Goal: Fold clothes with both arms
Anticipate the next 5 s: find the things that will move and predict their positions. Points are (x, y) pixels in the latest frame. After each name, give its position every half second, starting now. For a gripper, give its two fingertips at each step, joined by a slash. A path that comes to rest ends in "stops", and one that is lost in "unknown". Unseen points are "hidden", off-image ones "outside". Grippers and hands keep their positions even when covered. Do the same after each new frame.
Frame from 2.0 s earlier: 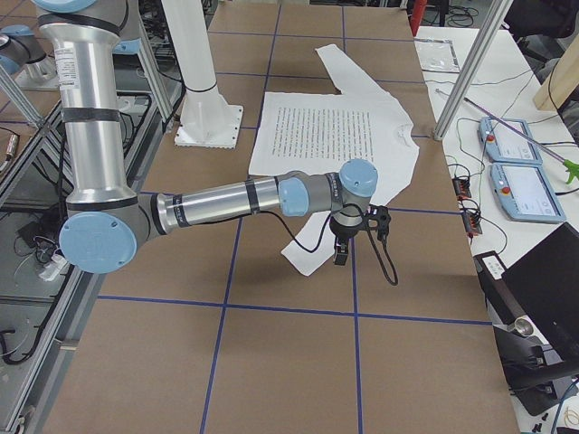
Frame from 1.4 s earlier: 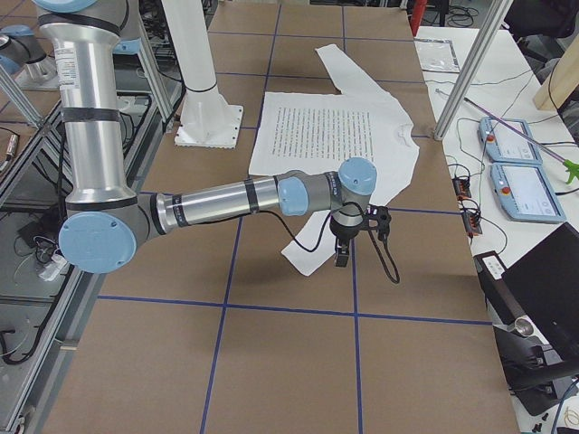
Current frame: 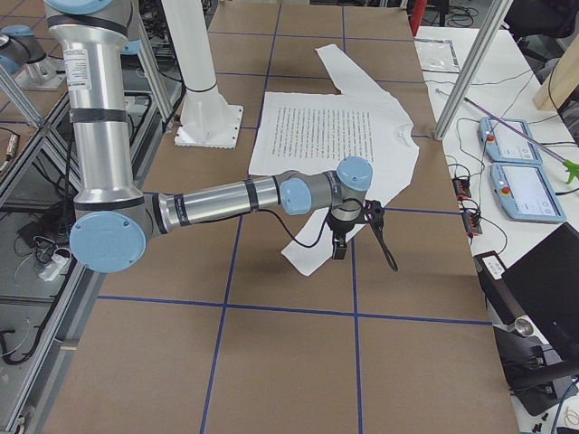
robot's right gripper: (331, 231)/(329, 256) (321, 246)/(317, 268) (315, 255)/(309, 276) (311, 259)/(303, 279) (310, 260)/(303, 278) (311, 258)/(304, 276) (314, 260)/(307, 277) (313, 263)/(309, 271) (308, 257)/(308, 257) (312, 239)/(312, 239) (333, 195)/(333, 196)

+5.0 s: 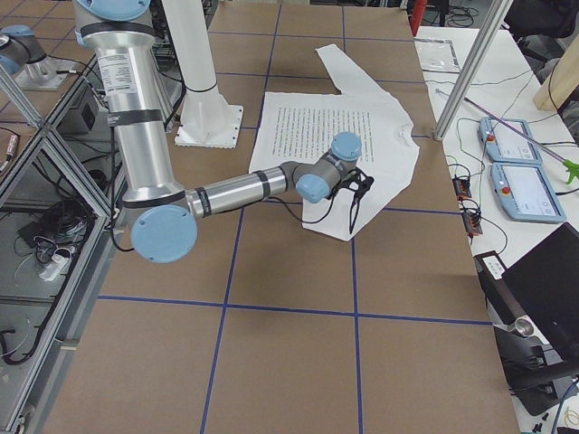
white long-sleeve printed shirt: (337, 144) (337, 138) (337, 132) stops
robot's left gripper: outside outside outside outside outside outside outside/(335, 4) outside/(335, 4) outside/(338, 5) (346, 13)/(342, 19) (340, 30)/(338, 36)
robot's right gripper: (335, 191)/(335, 191) (368, 128)/(368, 128) (383, 83)/(382, 83) (366, 81)/(366, 81) (361, 76)/(361, 76) (362, 72)/(359, 77) (367, 59)/(355, 76) (380, 69)/(366, 86) (395, 92)/(380, 111) (390, 138)/(377, 159) (382, 156)/(369, 178)

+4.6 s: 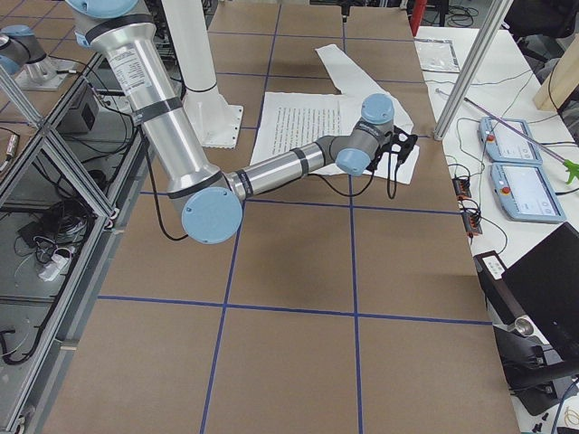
robot's left gripper: (346, 17)/(343, 23) (339, 32)/(337, 37) (333, 41)/(331, 45) (332, 43)/(330, 47) (331, 44)/(330, 47) (330, 46)/(330, 47) (330, 47)/(330, 47) (330, 47)/(330, 47) (332, 47)/(332, 47) (331, 64)/(330, 64) (336, 95)/(336, 95)
robot's right gripper: (388, 145)/(375, 167) (382, 157)/(369, 179) (381, 157)/(368, 180) (381, 157)/(369, 179) (381, 157)/(369, 179) (381, 157)/(369, 179) (381, 157)/(368, 179) (381, 157)/(368, 179) (380, 159)/(367, 181) (375, 180)/(363, 204) (371, 189)/(359, 214)

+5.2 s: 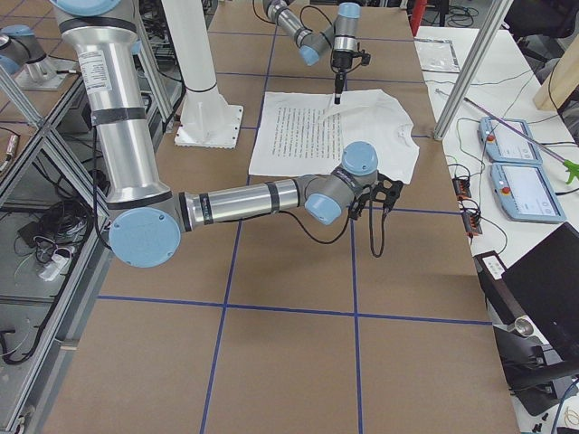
robot's left gripper: (337, 107)/(337, 107) (327, 135)/(327, 136) (325, 144)/(325, 144) (328, 140)/(330, 141) (334, 112)/(335, 113) (341, 83)/(341, 85) (335, 72)/(334, 75) stops
robot's right gripper: (371, 189)/(359, 213) (370, 188)/(358, 212) (371, 187)/(359, 211) (368, 177)/(357, 200) (337, 154)/(326, 174) (289, 140)/(276, 157) (263, 153)/(249, 167) (253, 162)/(239, 174) stops

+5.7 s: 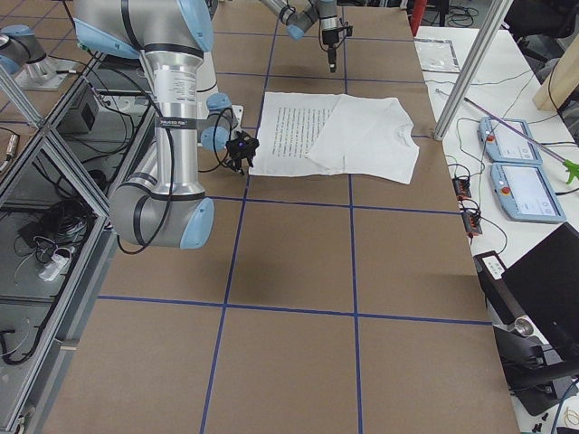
robot's left gripper: (334, 71)/(333, 74) (334, 70)/(332, 73) (330, 67)/(329, 70) (326, 68)/(326, 71) (294, 78)/(298, 80) (272, 83)/(275, 88) (270, 86)/(273, 93) (269, 89)/(272, 94) (266, 91)/(268, 96) (266, 94)/(266, 94) (262, 89)/(262, 89)
robot's right gripper: (252, 167)/(243, 175) (252, 169)/(247, 173) (252, 167)/(252, 167) stops

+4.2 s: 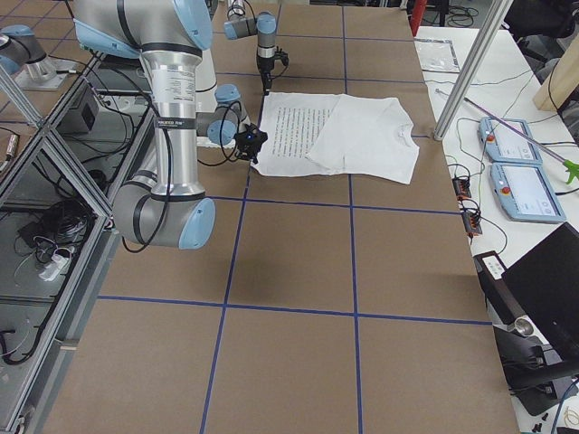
white long-sleeve printed shirt: (334, 136) (334, 136) (329, 135) (323, 134) (326, 134) (344, 136) (354, 136) (359, 135) stops
robot's left gripper: (265, 92)/(267, 96) (265, 94)/(265, 94) (259, 84)/(259, 84) (257, 74)/(257, 74) (279, 73)/(279, 73) (328, 71)/(328, 71) (364, 67)/(364, 67) (380, 82)/(380, 82) (382, 87)/(382, 87) stops
robot's right gripper: (256, 163)/(256, 163) (256, 163)/(256, 163) (247, 163)/(247, 163) (234, 152)/(234, 152) (263, 147)/(263, 147) (320, 145)/(320, 145) (366, 154)/(366, 154) (386, 164)/(386, 164) (387, 166)/(387, 166) (387, 167)/(387, 167) (386, 173)/(386, 173)

